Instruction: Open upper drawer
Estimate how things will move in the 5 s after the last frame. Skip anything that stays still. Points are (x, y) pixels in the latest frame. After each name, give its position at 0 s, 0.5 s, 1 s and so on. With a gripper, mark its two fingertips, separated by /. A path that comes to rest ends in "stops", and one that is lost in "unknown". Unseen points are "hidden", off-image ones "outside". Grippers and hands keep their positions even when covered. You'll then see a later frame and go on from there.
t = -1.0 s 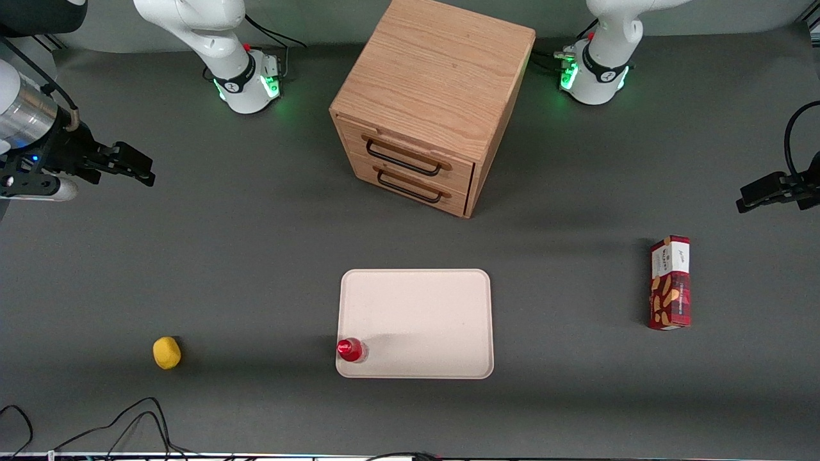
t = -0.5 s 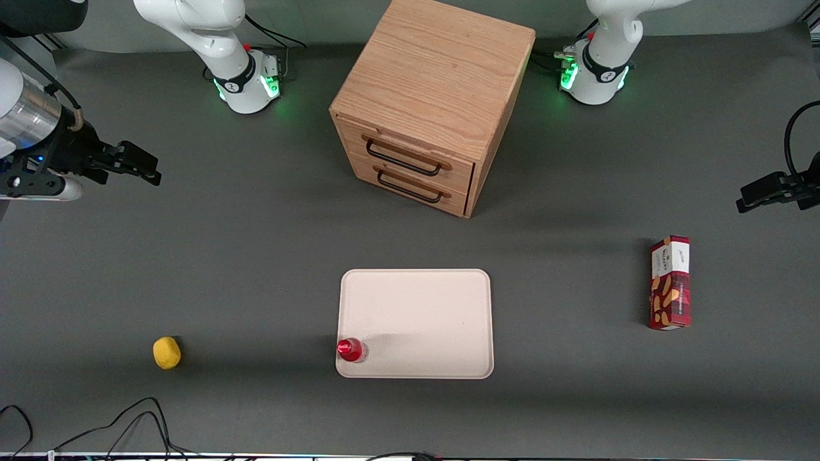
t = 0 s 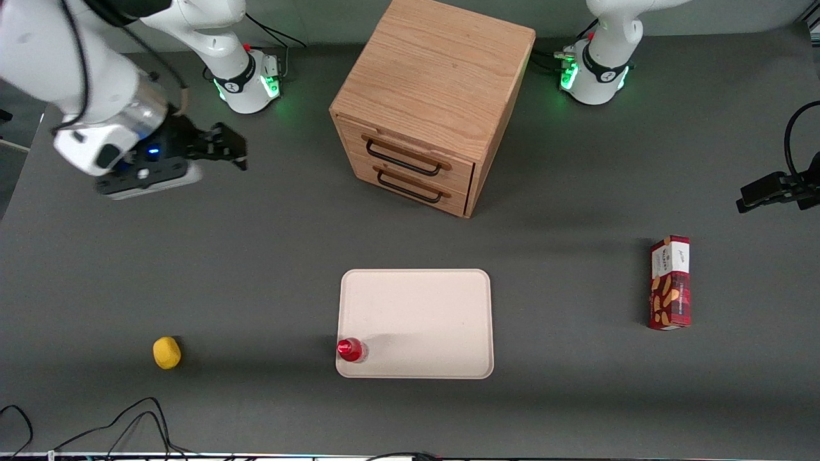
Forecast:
wooden upper drawer with black handle: (424, 105) (424, 105) (424, 105) (424, 105) (424, 105) (424, 105) (421, 110) (418, 117) (413, 129) (406, 144) (402, 155)
gripper: (195, 178)/(243, 166) (300, 166)/(342, 139) (370, 168)/(397, 130) (383, 183)/(401, 143) (387, 192)/(401, 154) (388, 193)/(402, 155) (390, 201)/(403, 164) (381, 215)/(395, 178) (374, 228)/(390, 191) (366, 245)/(381, 208) (359, 258)/(376, 220)

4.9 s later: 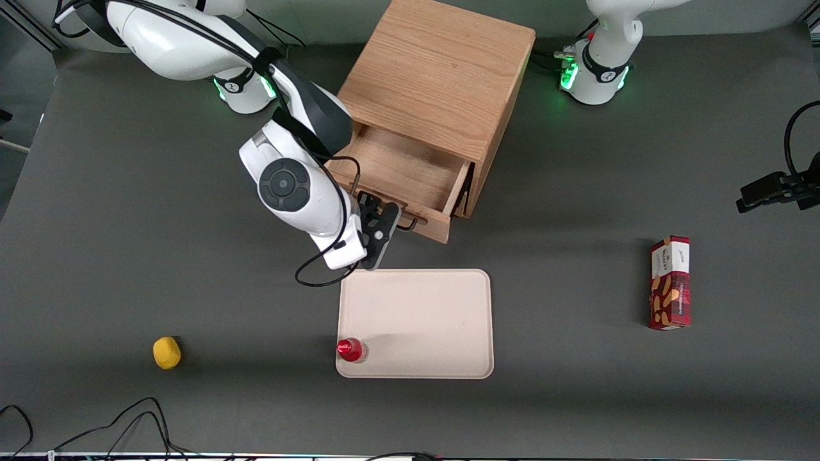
wooden upper drawer with black handle: (402, 154) (398, 163) (391, 176) (388, 182) (386, 187) (385, 192) stops
gripper: (360, 256)/(377, 218) (351, 267)/(368, 230) (341, 279)/(359, 241) (337, 287)/(355, 249) (332, 293)/(352, 255) (330, 298)/(349, 259) (328, 301)/(349, 263) (301, 316)/(327, 275) (179, 307)/(227, 268) (126, 238)/(177, 222) (125, 195)/(172, 196)

